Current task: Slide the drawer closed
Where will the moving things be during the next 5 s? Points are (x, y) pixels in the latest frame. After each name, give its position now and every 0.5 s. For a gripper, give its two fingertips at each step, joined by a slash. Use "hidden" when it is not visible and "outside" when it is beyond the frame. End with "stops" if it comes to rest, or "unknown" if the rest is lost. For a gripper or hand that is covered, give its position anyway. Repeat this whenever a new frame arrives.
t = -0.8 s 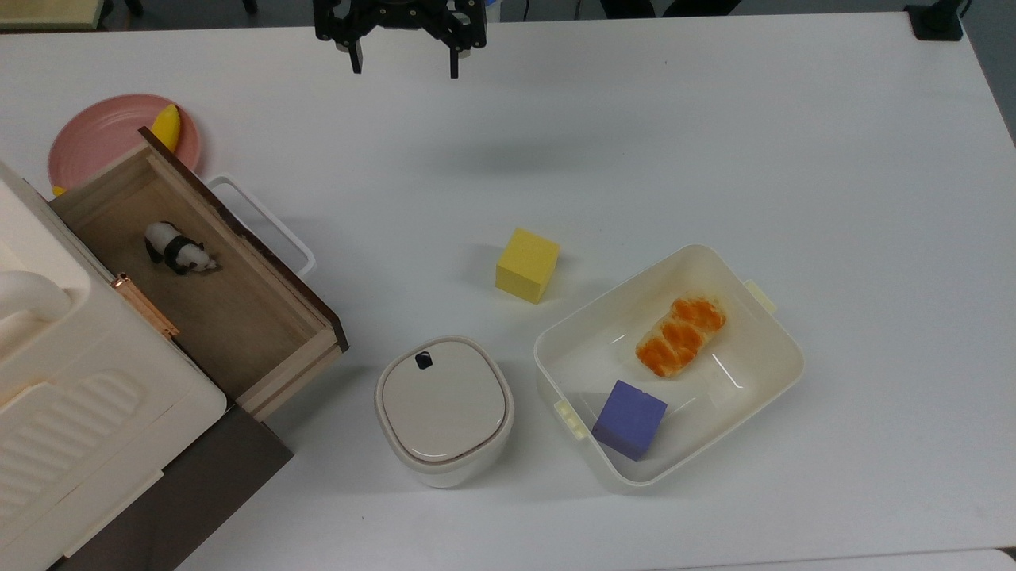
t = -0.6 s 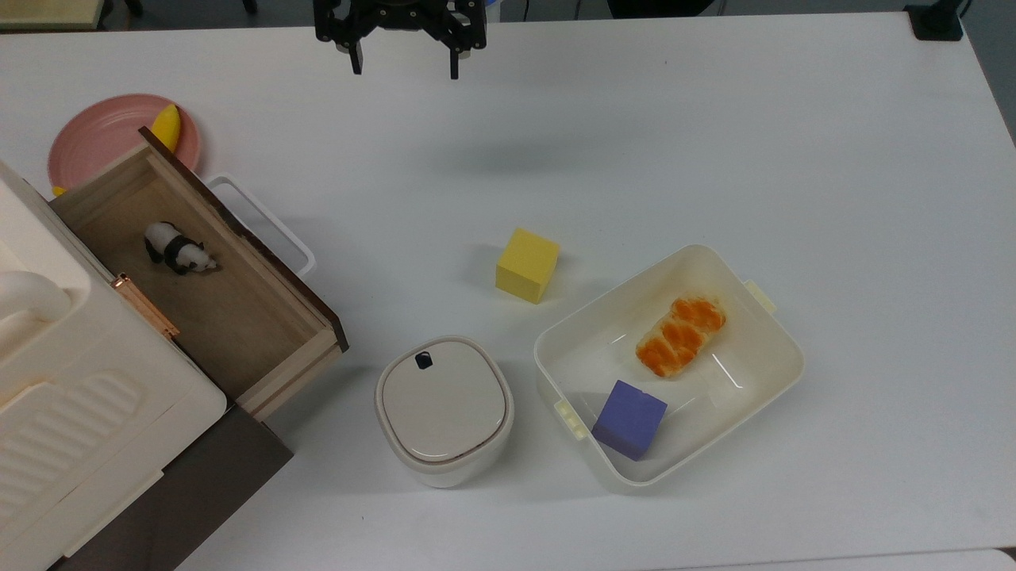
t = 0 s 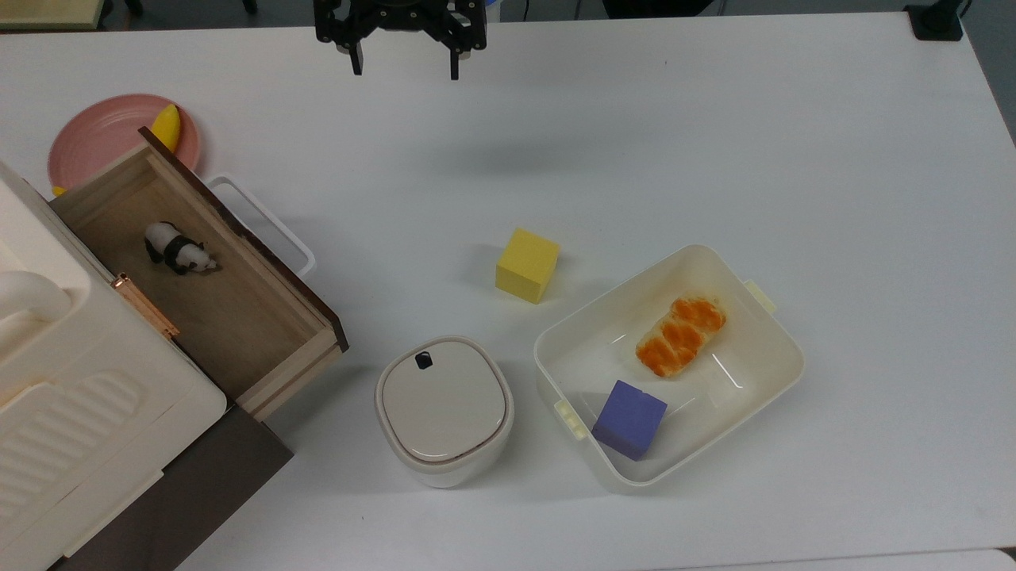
wooden drawer with white handle: (194, 279) (194, 279) (194, 279) (194, 279) (194, 279) (194, 279) (194, 279) (194, 279) (167, 299) (132, 326) (107, 346)
toy panda: (179, 249) (179, 249) (179, 249) (179, 249) (179, 249) (179, 249) (179, 249) (179, 249) (152, 267) hidden hidden
gripper: (363, 69)/(452, 73) (376, 77)/(445, 79) (404, 84)/(421, 84) (412, 84)/(413, 84) (412, 85)/(413, 85) (383, 122)/(384, 122) (330, 157)/(330, 157) (302, 207)/(302, 208) (255, 224)/(256, 224) (208, 254)/(209, 254) (180, 286)/(180, 286)

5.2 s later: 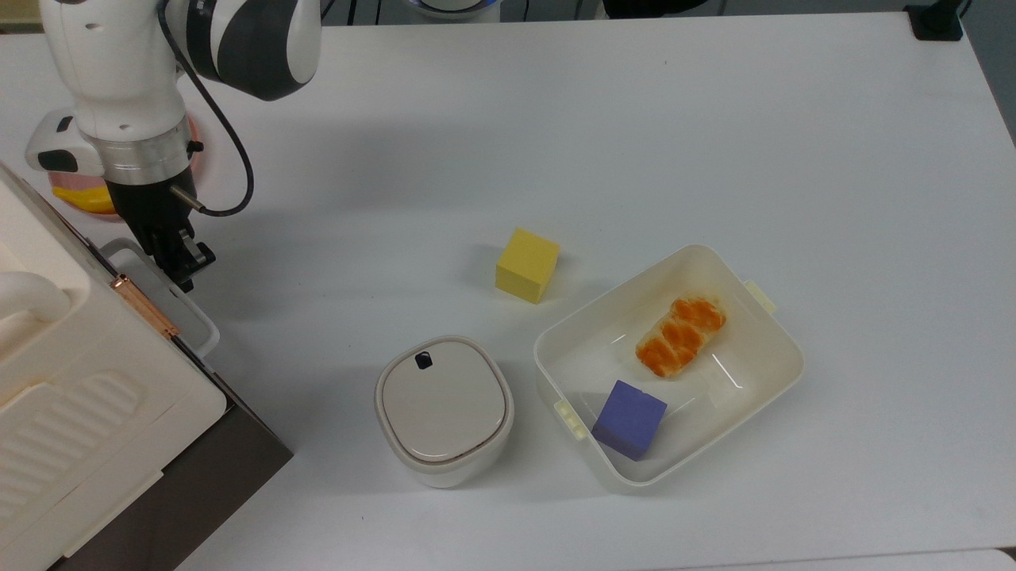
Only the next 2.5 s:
gripper: (182, 292)/(183, 292) (185, 294)/(185, 295) (298, 252)/(298, 252) (393, 157)/(396, 157) (437, 120)/(444, 120) (416, 90)/(482, 87)

